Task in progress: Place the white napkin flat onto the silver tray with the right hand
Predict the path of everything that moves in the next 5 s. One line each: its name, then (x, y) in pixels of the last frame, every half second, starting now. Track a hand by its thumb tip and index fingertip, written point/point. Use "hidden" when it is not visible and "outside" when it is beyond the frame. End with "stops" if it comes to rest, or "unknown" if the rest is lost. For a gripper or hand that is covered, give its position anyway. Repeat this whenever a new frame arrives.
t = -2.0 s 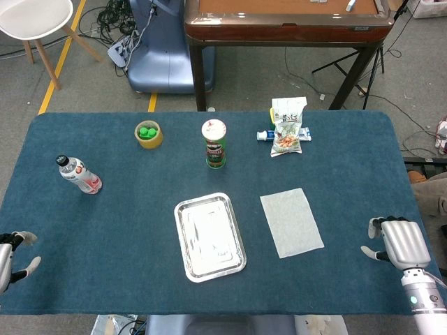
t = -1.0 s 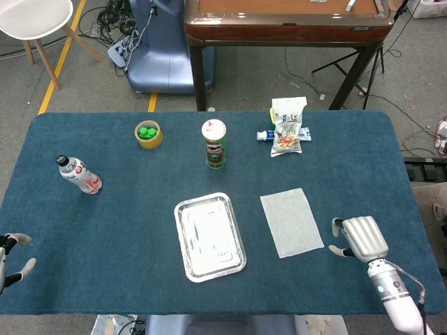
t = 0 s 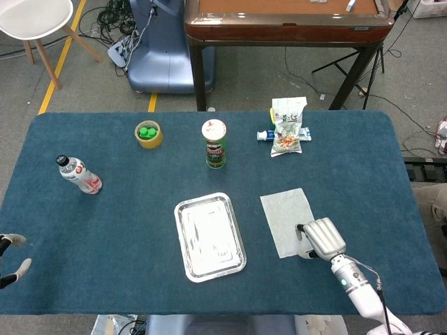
white napkin: (291, 222) (291, 222) (291, 222) (291, 222) (291, 219) (292, 213) (291, 211) (285, 205) (269, 198) (248, 198) (231, 204)
left robot hand: (29, 260)/(25, 241) (28, 260)/(23, 241) (27, 260)/(22, 241) (26, 260)/(20, 241) (26, 260)/(20, 241) (26, 260)/(20, 241) (26, 260)/(20, 241) (25, 260)/(20, 241) (23, 260)/(17, 241) stops
right robot hand: (298, 253)/(300, 239) (291, 256)/(292, 244) (288, 259)/(288, 246) (286, 258)/(288, 244) (285, 255)/(287, 241) (285, 244)/(287, 239) (284, 238)/(286, 235) (274, 229)/(277, 227) (254, 221)/(257, 218) (234, 222)/(236, 219) (219, 230)/(221, 227)

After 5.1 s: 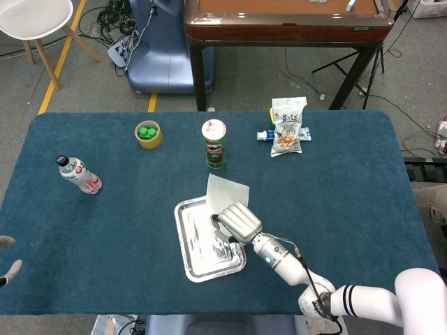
white napkin: (227, 205) (217, 218) (212, 228) (213, 235) (215, 234) (222, 230) (222, 230) (222, 230) (220, 230) (217, 231) (214, 232)
right robot hand: (216, 232)/(218, 228) (207, 244)/(208, 241) (202, 256)/(203, 252) (200, 265)/(202, 261) (207, 269)/(204, 259) (216, 265)/(209, 251) (227, 252)/(222, 244) (230, 243)/(223, 240) (226, 241)/(218, 237) (223, 241)/(214, 237) (219, 241)/(211, 238)

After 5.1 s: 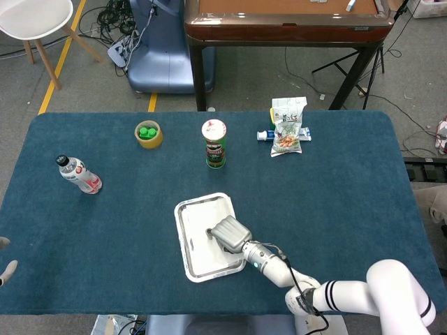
left robot hand: (16, 261)/(10, 242) (15, 261)/(9, 242) (15, 261)/(9, 242) (16, 261)/(9, 242) (16, 261)/(10, 242) (16, 261)/(10, 242) (18, 261)/(12, 242) (21, 262)/(16, 242) (26, 262)/(21, 243) (30, 262)/(26, 243) (31, 261)/(27, 242)
right robot hand: (218, 241)/(210, 238) (214, 243)/(207, 239) (213, 244)/(205, 240) (217, 238)/(208, 234) (223, 230)/(215, 225) (224, 228)/(216, 223) (230, 223)/(222, 217) (258, 218)/(251, 206) (308, 223)/(304, 207) (347, 230)/(349, 215) (365, 232)/(369, 217)

